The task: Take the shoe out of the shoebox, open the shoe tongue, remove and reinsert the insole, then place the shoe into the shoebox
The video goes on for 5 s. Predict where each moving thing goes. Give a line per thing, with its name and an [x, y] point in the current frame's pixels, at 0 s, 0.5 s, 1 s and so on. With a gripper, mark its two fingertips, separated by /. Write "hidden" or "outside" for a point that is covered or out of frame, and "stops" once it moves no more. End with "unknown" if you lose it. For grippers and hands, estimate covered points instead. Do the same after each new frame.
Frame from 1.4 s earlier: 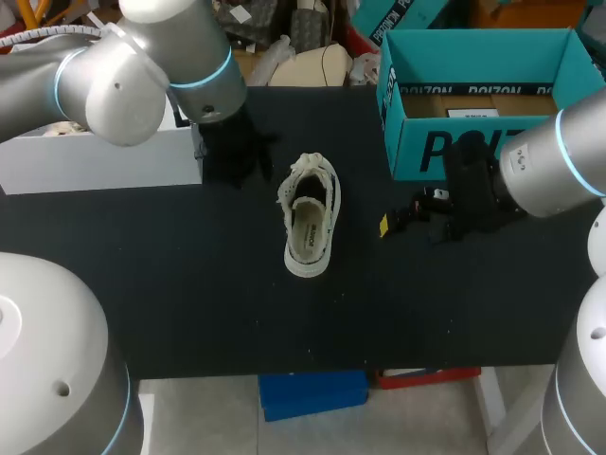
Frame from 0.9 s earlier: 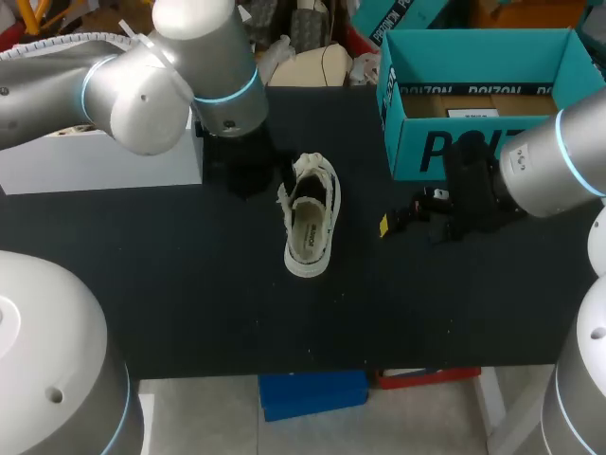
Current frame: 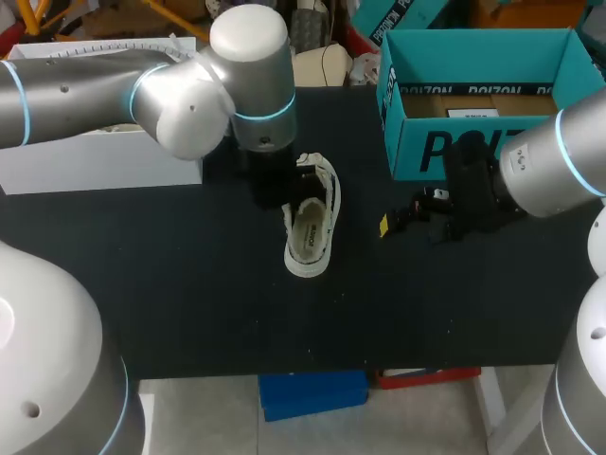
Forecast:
black and white canvas sneaker: [310, 214] [310, 214] [301, 175] [292, 135] [283, 96] [197, 59] [145, 55] [111, 61] [96, 64] stops
robot's left gripper: [294, 208]/[270, 210] [298, 212]/[280, 213] [291, 214]/[290, 214] [302, 178]/[301, 179] [271, 102]/[269, 103] [188, 65]/[187, 67] [141, 70]/[141, 71] [112, 70]/[112, 72] [97, 76]/[97, 78] [97, 76]/[97, 78] [92, 70]/[92, 72]

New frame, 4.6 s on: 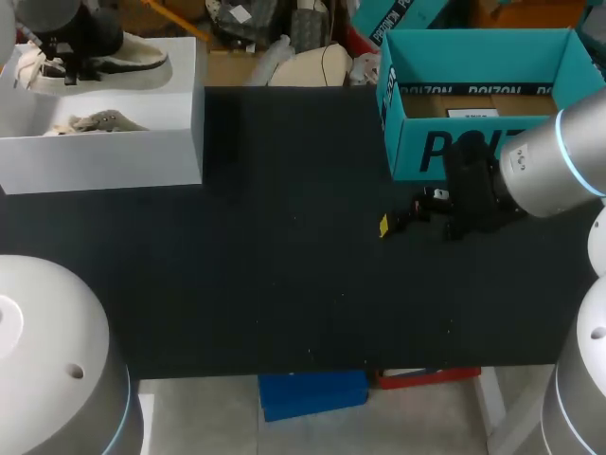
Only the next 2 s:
black and white canvas sneaker: [95, 64] [99, 68] [103, 71] [115, 84] [117, 104]
robot's left gripper: [97, 76]/[97, 78] [90, 72]/[90, 73] [102, 77]/[102, 79] [120, 95]/[119, 96] [122, 107]/[122, 109]

